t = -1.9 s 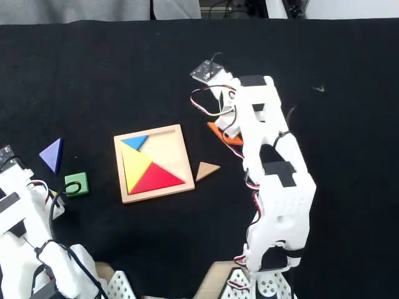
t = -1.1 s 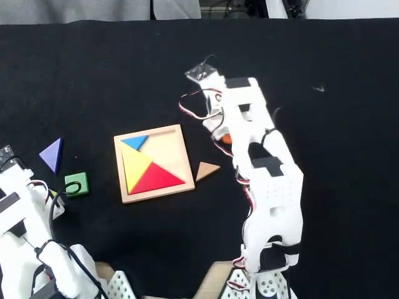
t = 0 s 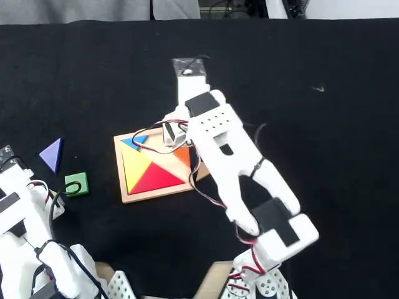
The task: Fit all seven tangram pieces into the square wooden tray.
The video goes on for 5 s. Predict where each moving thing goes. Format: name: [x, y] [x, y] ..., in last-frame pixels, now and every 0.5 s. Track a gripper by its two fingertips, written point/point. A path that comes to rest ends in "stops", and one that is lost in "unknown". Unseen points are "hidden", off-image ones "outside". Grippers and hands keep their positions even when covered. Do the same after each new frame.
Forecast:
orange parallelogram: [184, 153] [175, 168] [173, 165] stops
right gripper: [176, 151]/[193, 150] [166, 164]/[183, 162] [165, 163]/[181, 159] [162, 165]/[181, 159] [181, 152]/[198, 146] [196, 164]/[211, 157] [205, 176]/[219, 168] [212, 176]/[226, 168] [213, 175]/[226, 167] [209, 171]/[222, 164] [205, 163]/[218, 157]

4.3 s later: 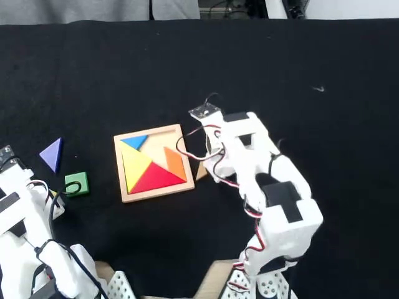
small tan triangle: [205, 169] [203, 167] [201, 165] [201, 165] [201, 165] [201, 164] [201, 163] [202, 161] stops
right gripper: [211, 174]/[224, 166] [206, 166]/[220, 159] [202, 158]/[216, 153] [193, 165]/[208, 160] [186, 164]/[207, 158] [187, 163]/[208, 158] [188, 161]/[208, 157] [189, 160]/[209, 156] [191, 158]/[209, 155] stops

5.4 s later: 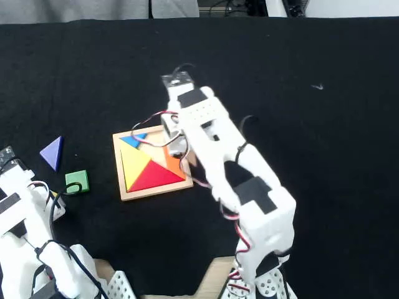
small tan triangle: [193, 155] [174, 156] [155, 156] [153, 155] [157, 157] [160, 158] stops
left gripper: [63, 203]/[57, 208] [63, 203]/[57, 208] [63, 203]/[57, 208] [63, 203]/[57, 208] [63, 203]/[57, 208] [63, 203]/[57, 208] [63, 196]/[58, 201] [65, 160]/[60, 165] [75, 166]/[66, 172] [88, 183]/[72, 188] [90, 191]/[71, 188]
right gripper: [183, 155]/[199, 151] [165, 157]/[180, 151] [147, 159]/[161, 151] [145, 158]/[160, 149] [148, 157]/[163, 149] [150, 156]/[166, 149] [161, 151]/[177, 144] [213, 122]/[229, 118] [225, 138]/[239, 136] [228, 166]/[239, 164] [227, 167]/[237, 165]

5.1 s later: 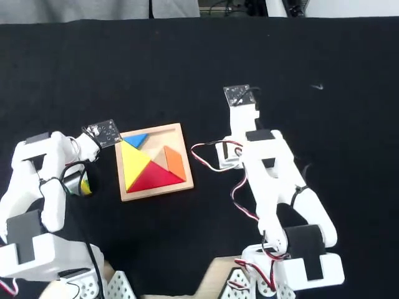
orange parallelogram: [175, 163] [175, 163] [175, 163] [175, 163] [175, 163] [175, 163] [175, 163] [175, 163] [169, 171] stops
small tan triangle: [161, 159] [161, 159] [161, 159] [161, 159] [161, 159] [161, 159] [161, 159] [161, 159] [156, 166] stops
green square: [78, 183] [79, 181] [107, 165] [134, 149] [149, 140] [147, 143] [150, 146] [150, 145] [145, 153] stops
square wooden tray: [152, 161] [152, 161] [152, 161] [152, 161] [152, 161] [152, 161] [152, 161] [152, 161] [147, 169] stops
large yellow triangle: [133, 163] [133, 163] [133, 163] [133, 163] [133, 163] [133, 163] [133, 163] [133, 163] [127, 171] stops
large red triangle: [155, 178] [155, 178] [155, 178] [155, 178] [155, 178] [155, 178] [155, 178] [155, 178] [148, 186] stops
small blue triangle: [135, 140] [135, 140] [135, 140] [135, 140] [135, 140] [135, 140] [135, 140] [135, 140] [129, 146] stops
left gripper: [91, 192]/[70, 188] [89, 190]/[71, 183] [116, 172]/[98, 165] [143, 154]/[125, 147] [160, 144]/[140, 136] [163, 149]/[138, 137] [166, 148]/[141, 137] [165, 136]/[143, 129] [160, 146]/[140, 137] [112, 125]/[90, 127] [69, 129]/[46, 142]

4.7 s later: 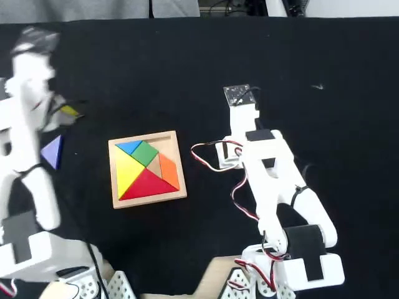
purple triangle: [53, 153] [53, 153] [49, 154] [48, 156] [54, 161] [56, 162] [54, 162] [68, 150] [83, 138] [151, 134] [160, 143]
left gripper: [82, 116]/[59, 125] [60, 138]/[37, 153] [59, 144]/[38, 159] [63, 150]/[40, 163] [72, 158]/[43, 169] [73, 158]/[42, 176] [65, 156]/[40, 176] [79, 150]/[58, 157] [93, 145]/[76, 138] [147, 145]/[145, 128] [157, 157]/[154, 135]
right gripper: [227, 168]/[236, 166] [227, 169]/[236, 167] [227, 169]/[236, 167] [227, 169]/[236, 167] [227, 169]/[236, 167] [227, 169]/[236, 167] [227, 169]/[236, 167] [232, 168]/[241, 166] [237, 167]/[245, 166] [270, 160]/[277, 162] [273, 160]/[281, 162]

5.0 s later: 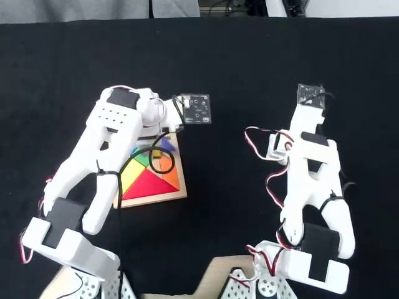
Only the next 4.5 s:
purple triangle: [160, 143] [160, 138] [160, 139] [159, 139] [159, 140] [162, 144] [163, 146] [163, 146] [163, 146] [171, 146]
left gripper: [157, 157]/[154, 135] [127, 141]/[115, 129] [105, 159]/[92, 155] [82, 176]/[69, 181] [65, 190]/[51, 201] [65, 189]/[51, 200] [66, 187]/[54, 198] [89, 174]/[80, 181] [109, 161]/[103, 167] [124, 156]/[118, 162]
right gripper: [273, 160]/[281, 162] [262, 161]/[270, 161] [230, 155]/[237, 154] [197, 150]/[203, 147] [170, 145]/[176, 141] [168, 144]/[175, 140] [163, 147]/[169, 143] [197, 130]/[204, 127] [236, 137]/[243, 134] [245, 152]/[252, 150]

